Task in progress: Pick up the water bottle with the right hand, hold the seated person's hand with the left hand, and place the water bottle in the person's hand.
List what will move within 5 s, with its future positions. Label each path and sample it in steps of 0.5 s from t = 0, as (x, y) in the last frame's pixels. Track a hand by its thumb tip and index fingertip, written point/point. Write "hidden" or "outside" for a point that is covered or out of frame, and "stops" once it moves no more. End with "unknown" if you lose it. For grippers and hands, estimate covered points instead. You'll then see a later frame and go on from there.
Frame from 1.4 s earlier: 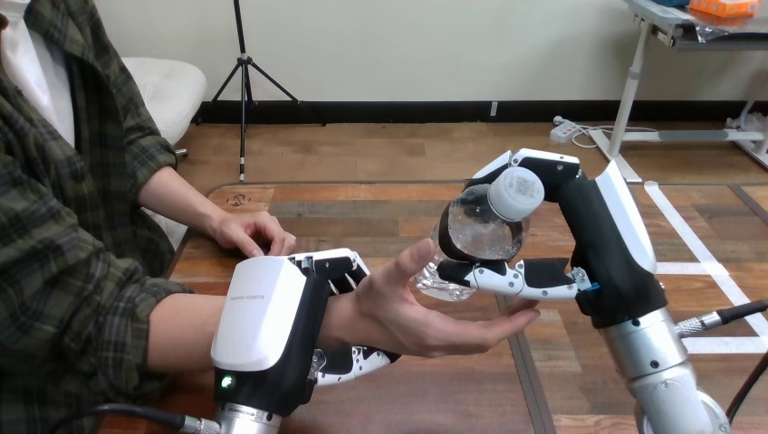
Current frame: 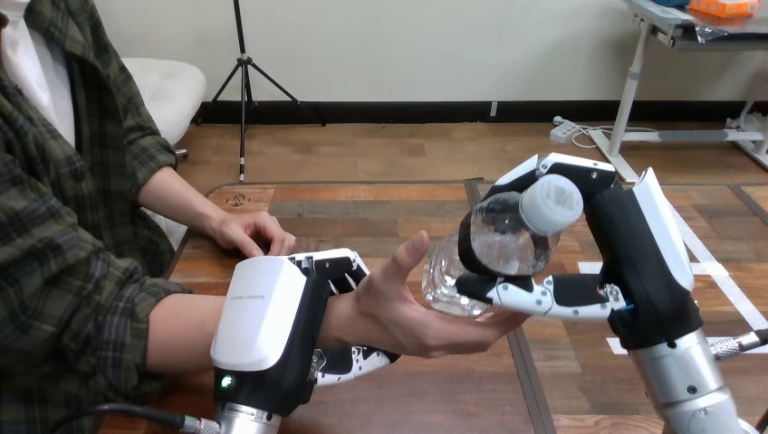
clear plastic water bottle: (498, 249) (495, 257) (492, 263) (489, 266) (487, 269) (486, 269) (485, 264) (482, 257) (475, 249) (469, 244) (472, 252)
left robot hand: (401, 350)/(370, 281) (401, 353)/(372, 283) (401, 356)/(375, 284) (401, 357)/(376, 286) (402, 358)/(378, 288) (402, 358)/(378, 288) (401, 358)/(377, 287) (402, 358)/(376, 283) (406, 363)/(380, 273) (416, 370)/(394, 261) (432, 376)/(398, 231)
right robot hand: (456, 285)/(479, 204) (453, 299)/(474, 213) (451, 310)/(470, 221) (447, 314)/(467, 225) (444, 318)/(464, 228) (444, 318)/(463, 228) (444, 316)/(461, 226) (444, 314)/(457, 218) (444, 311)/(452, 187) (444, 309)/(454, 154) (444, 308)/(464, 136)
human hand on the right: (424, 235)/(530, 312) (426, 240)/(517, 319) (429, 246)/(505, 326) (434, 250)/(501, 329) (438, 255)/(496, 333) (438, 255)/(494, 332) (436, 254)/(491, 330) (432, 250)/(489, 327) (428, 242)/(487, 320) (424, 237)/(484, 315) (428, 244)/(482, 321)

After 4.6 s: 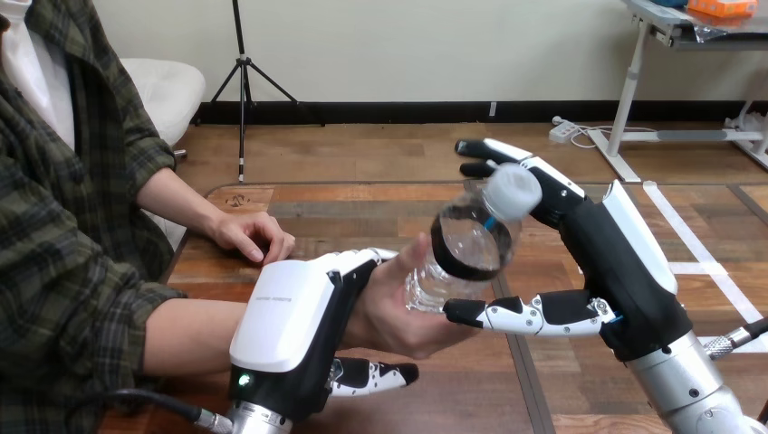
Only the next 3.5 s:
clear plastic water bottle: (468, 243) (473, 254) (472, 261) (461, 276) (442, 302) hidden hidden hidden
left robot hand: (419, 372)/(400, 258) (435, 378)/(398, 224) (451, 380)/(400, 201) (457, 381)/(407, 198) (456, 379)/(404, 195) (461, 382)/(406, 193) (465, 385)/(407, 190) (469, 387)/(408, 188)
right robot hand: (444, 309)/(456, 147) (444, 308)/(466, 133) (444, 306)/(476, 119) (445, 305)/(481, 115) (446, 305)/(484, 114) (447, 299)/(485, 112) (447, 294)/(487, 110) (448, 290)/(488, 109)
human hand on the right: (424, 236)/(484, 314) (430, 246)/(482, 323) (430, 254)/(478, 328) (424, 269)/(470, 326) (408, 291)/(451, 338) (354, 296)/(395, 339) (301, 302)/(339, 341) (258, 306)/(294, 342)

